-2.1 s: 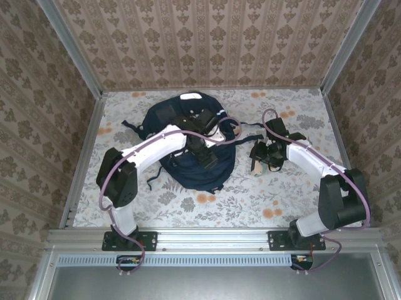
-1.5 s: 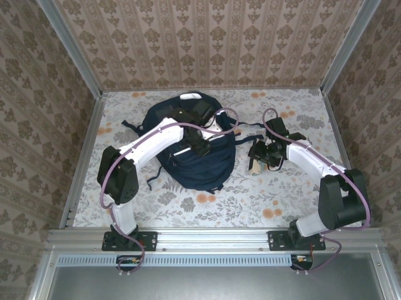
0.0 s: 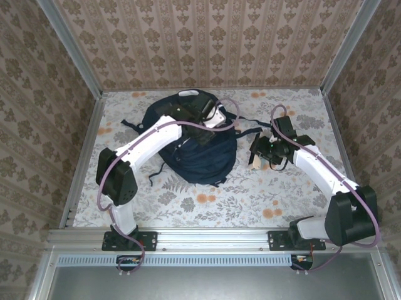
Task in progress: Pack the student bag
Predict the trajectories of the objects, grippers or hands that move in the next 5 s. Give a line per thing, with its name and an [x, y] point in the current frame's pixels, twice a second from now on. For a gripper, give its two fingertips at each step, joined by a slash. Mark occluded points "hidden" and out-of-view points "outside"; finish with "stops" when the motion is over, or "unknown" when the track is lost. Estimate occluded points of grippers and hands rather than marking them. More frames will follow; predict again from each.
navy blue backpack: [192, 136] [200, 136] [200, 136] [200, 136] [200, 133] stops
small beige and light blue stationery item: [256, 162] [233, 151] [221, 139] [213, 138] hidden hidden hidden hidden hidden hidden hidden
left gripper: [204, 144]/[209, 141] [211, 128]/[214, 126] [212, 127]/[215, 125] [211, 124]/[214, 122] [211, 121]/[214, 119] [198, 131]/[202, 122] [174, 135]/[175, 126] [164, 135]/[166, 127] [162, 136]/[165, 128] [162, 136]/[166, 129] [170, 136]/[173, 131]
right gripper: [251, 163]/[261, 161] [230, 142]/[241, 151] [218, 129]/[231, 142] [216, 129]/[224, 139] [212, 127]/[216, 134] [220, 139]/[226, 148] [198, 151]/[201, 159] [180, 151]/[184, 161] [174, 143]/[182, 156] [170, 138]/[181, 153] [177, 143]/[184, 154]

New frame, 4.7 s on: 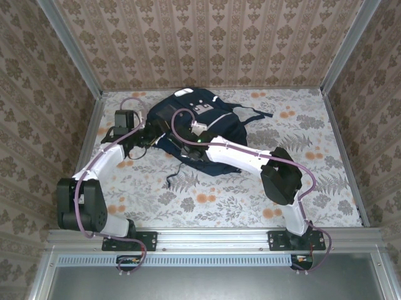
navy blue backpack: [199, 131] [199, 131] [199, 131] [200, 131] [199, 131] [193, 133] [187, 134] [187, 134] [188, 133] [187, 133] [183, 134]
left gripper: [164, 134]/[168, 129] [173, 136]/[176, 132] [180, 136]/[181, 133] [182, 136]/[184, 133] [183, 137]/[185, 133] [174, 139]/[177, 133] [166, 142]/[170, 134] [168, 143]/[171, 138] [169, 143]/[171, 139] [164, 141]/[166, 136] [154, 139]/[157, 133]
right gripper: [170, 137]/[181, 152] [182, 147]/[186, 155] [187, 152]/[189, 156] [198, 153]/[199, 157] [204, 153]/[206, 157] [191, 151]/[194, 157] [178, 149]/[182, 157] [185, 154]/[188, 160] [199, 152]/[200, 156] [198, 149]/[200, 155] [179, 154]/[183, 163]

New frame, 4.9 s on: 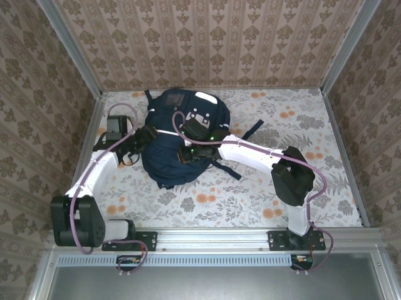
left gripper: [154, 139]/[157, 132] [156, 141]/[158, 137] [157, 143]/[159, 139] [155, 144]/[157, 140] [150, 143]/[153, 136] [154, 144]/[158, 136] [160, 146]/[164, 138] [161, 148]/[163, 144] [159, 146]/[161, 143] [140, 141]/[148, 137] [122, 136]/[134, 132]
right gripper: [178, 154]/[182, 163] [183, 156]/[186, 162] [194, 155]/[196, 160] [204, 147]/[208, 154] [201, 145]/[206, 153] [195, 148]/[201, 156] [190, 150]/[197, 157] [194, 149]/[198, 155] [203, 144]/[210, 150] [226, 136]/[244, 141] [249, 127]/[278, 132]

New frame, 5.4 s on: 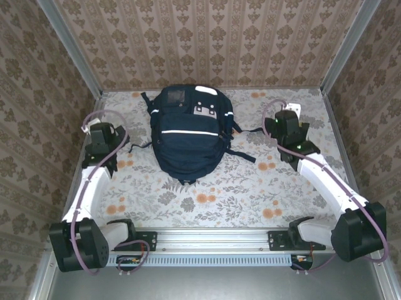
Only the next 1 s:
left gripper: [108, 132]/[123, 127] [100, 154]/[132, 146] [113, 148]/[142, 146]
right gripper: [268, 121]/[306, 125] [269, 140]/[305, 142] [266, 141]/[299, 142]

